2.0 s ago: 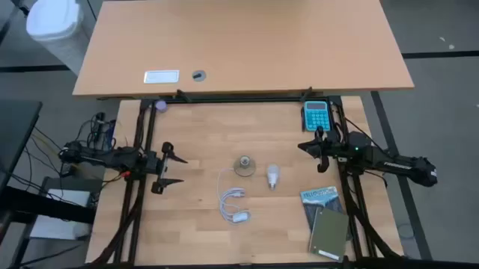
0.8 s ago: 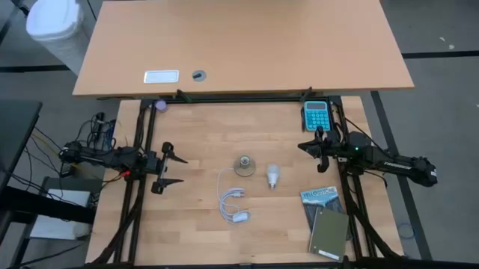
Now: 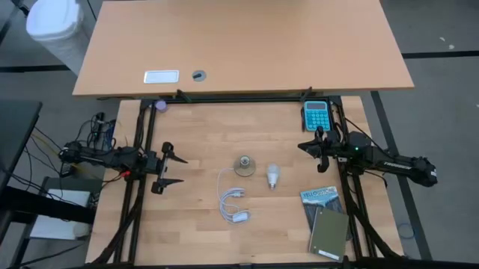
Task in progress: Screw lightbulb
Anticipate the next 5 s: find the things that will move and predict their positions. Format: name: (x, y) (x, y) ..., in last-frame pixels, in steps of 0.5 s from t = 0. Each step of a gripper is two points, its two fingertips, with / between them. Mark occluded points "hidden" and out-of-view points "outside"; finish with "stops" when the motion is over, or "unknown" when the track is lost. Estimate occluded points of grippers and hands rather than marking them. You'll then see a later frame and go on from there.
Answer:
robot's left gripper: (188, 163)/(183, 181) (188, 163)/(183, 181) (187, 157)/(185, 174) (187, 154)/(186, 171) (186, 153)/(185, 170) (180, 143)/(180, 160) (182, 143)/(180, 158) (201, 149)/(203, 165) (213, 152)/(215, 167) (211, 148)/(215, 162) (211, 148)/(215, 162)
robot's right gripper: (298, 145)/(298, 145) (298, 145)/(298, 145) (298, 145)/(298, 145) (299, 144)/(299, 144) (299, 141)/(299, 141) (299, 142)/(299, 142) (297, 144)/(297, 144) (290, 153)/(290, 149) (275, 167)/(274, 155) (277, 175)/(272, 164) (281, 178)/(270, 168)

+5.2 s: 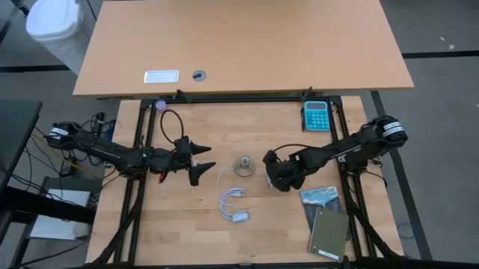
robot's right gripper: (280, 176)/(268, 166) (279, 176)/(266, 170) (277, 179)/(265, 171) (281, 182)/(271, 171) (279, 185)/(276, 170) (276, 184)/(280, 170) (269, 180)/(275, 167) (270, 176)/(272, 160) (280, 181)/(279, 165) (276, 185)/(274, 169) (272, 190)/(269, 174)

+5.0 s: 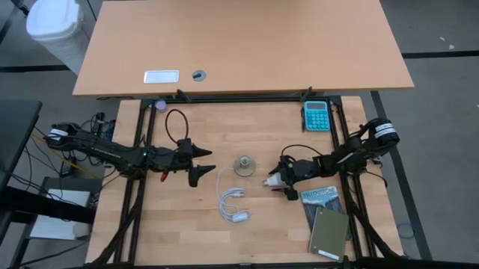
white lightbulb: (275, 180) (275, 181) (274, 179) (273, 173) (269, 164) (263, 158) (260, 157) stops
round lamp socket with white cord: (245, 166) (245, 166) (245, 166) (245, 166) (245, 166) (245, 166) (245, 166) (246, 167) (250, 168) (255, 169) (257, 169)
robot's left gripper: (212, 152)/(215, 166) (212, 153)/(215, 166) (212, 153)/(215, 166) (217, 157)/(221, 170) (225, 160)/(229, 175) (237, 158)/(240, 173) (242, 160)/(244, 171) (245, 160)/(247, 168) (249, 160)/(251, 169) (255, 163)/(257, 172) (255, 163)/(257, 171)
robot's right gripper: (272, 190)/(269, 174) (272, 188)/(270, 176) (271, 187)/(269, 176) (266, 177)/(264, 165) (262, 171)/(261, 159) (255, 165)/(254, 152) (252, 163)/(251, 150) (247, 167)/(246, 154) (246, 166)/(245, 153) (251, 166)/(250, 154) (255, 165)/(254, 154)

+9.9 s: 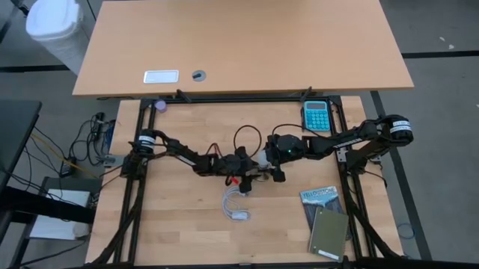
robot's right gripper: (259, 170)/(257, 155) (259, 170)/(257, 155) (259, 170)/(257, 155) (262, 167)/(261, 152) (262, 168)/(261, 155) (262, 165)/(261, 155) (262, 163)/(262, 154) (264, 166)/(264, 153) (267, 165)/(265, 149) (266, 169)/(263, 151) (263, 171)/(259, 154)

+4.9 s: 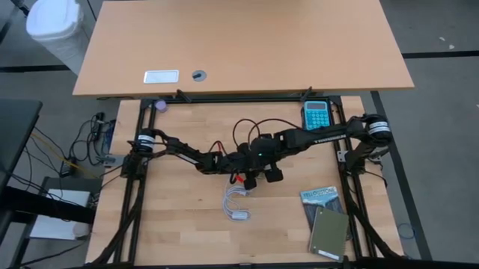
robot's right gripper: (264, 171)/(260, 154) (263, 168)/(260, 155) (262, 167)/(261, 154) (258, 166)/(258, 153) (259, 168)/(258, 151) (270, 164)/(268, 147) (269, 170)/(268, 154) (265, 171)/(264, 155) (262, 171)/(261, 157) (263, 171)/(263, 158) (264, 173)/(265, 160)

